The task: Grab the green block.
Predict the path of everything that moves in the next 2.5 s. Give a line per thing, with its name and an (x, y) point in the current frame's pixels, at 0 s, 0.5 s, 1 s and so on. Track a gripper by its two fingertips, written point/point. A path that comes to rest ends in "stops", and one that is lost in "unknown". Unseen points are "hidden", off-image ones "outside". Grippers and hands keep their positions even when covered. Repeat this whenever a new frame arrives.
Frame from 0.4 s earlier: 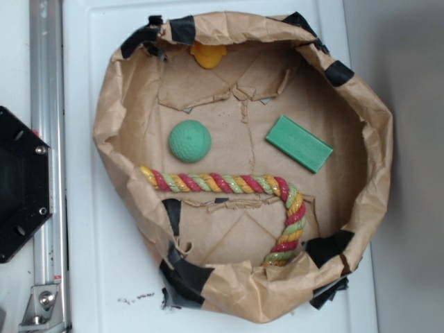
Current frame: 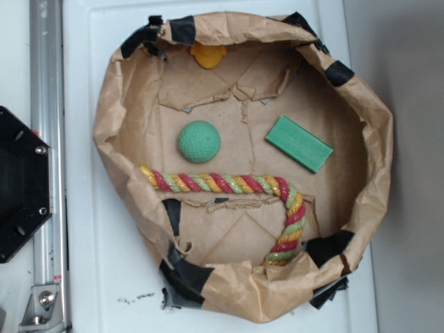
green rectangular block: (299, 144) (299, 144) (299, 144) (307, 145) (299, 146) (273, 148)
black robot gripper: outside (191, 89)/(178, 171) (267, 104)/(250, 172) (294, 109)/(271, 164) (297, 117)/(273, 160) (269, 125)/(251, 162)

